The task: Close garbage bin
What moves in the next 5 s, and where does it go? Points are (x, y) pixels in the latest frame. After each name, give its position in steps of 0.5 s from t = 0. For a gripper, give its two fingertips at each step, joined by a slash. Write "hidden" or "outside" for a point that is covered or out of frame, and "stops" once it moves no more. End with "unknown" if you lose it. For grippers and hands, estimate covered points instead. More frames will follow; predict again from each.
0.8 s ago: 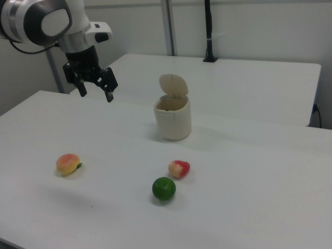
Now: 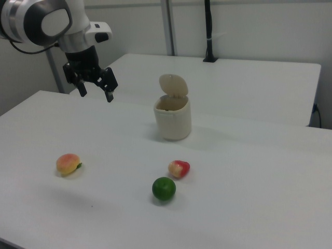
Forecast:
gripper: (111, 100)/(87, 96) (109, 101)/(90, 98) (102, 98)/(101, 98) (119, 81)/(119, 81) (145, 65)/(144, 65) (156, 58)/(156, 57) (167, 57)/(167, 57) (171, 65)/(171, 65) (172, 71)/(172, 71) (175, 73)/(174, 73) (176, 81)/(176, 81)

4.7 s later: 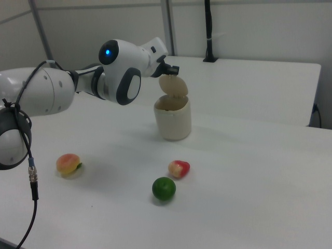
cream garbage bin lid: (173, 86) (173, 91) (172, 96) (172, 99) (171, 102) stops
gripper: (176, 73)/(176, 73) (176, 85)/(176, 85) (172, 94)/(172, 94) (170, 102)/(170, 102) (170, 105)/(169, 105) (170, 106)/(169, 106) (170, 105)/(169, 105) (165, 100)/(165, 100) (144, 91)/(131, 89) (113, 91)/(86, 86) (100, 97)/(73, 91)

